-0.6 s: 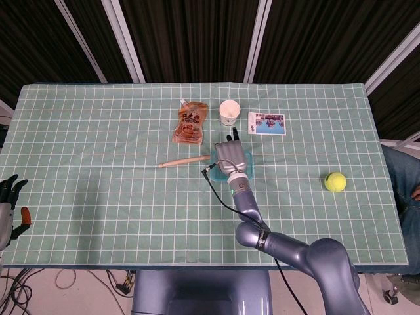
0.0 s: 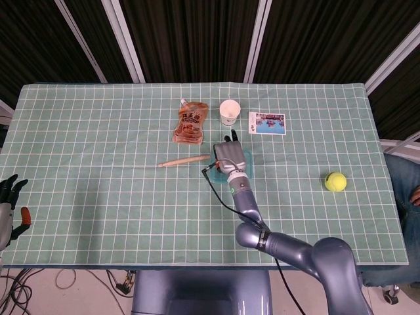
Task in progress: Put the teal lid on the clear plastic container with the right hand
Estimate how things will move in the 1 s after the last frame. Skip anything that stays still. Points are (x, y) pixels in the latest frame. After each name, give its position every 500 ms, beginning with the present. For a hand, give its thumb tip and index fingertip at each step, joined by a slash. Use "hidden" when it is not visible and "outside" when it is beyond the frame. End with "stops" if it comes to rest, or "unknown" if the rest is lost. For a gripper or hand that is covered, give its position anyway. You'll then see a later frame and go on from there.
right robot hand: (218, 157)/(216, 146) (240, 152)/(239, 120) (286, 168)/(293, 125)

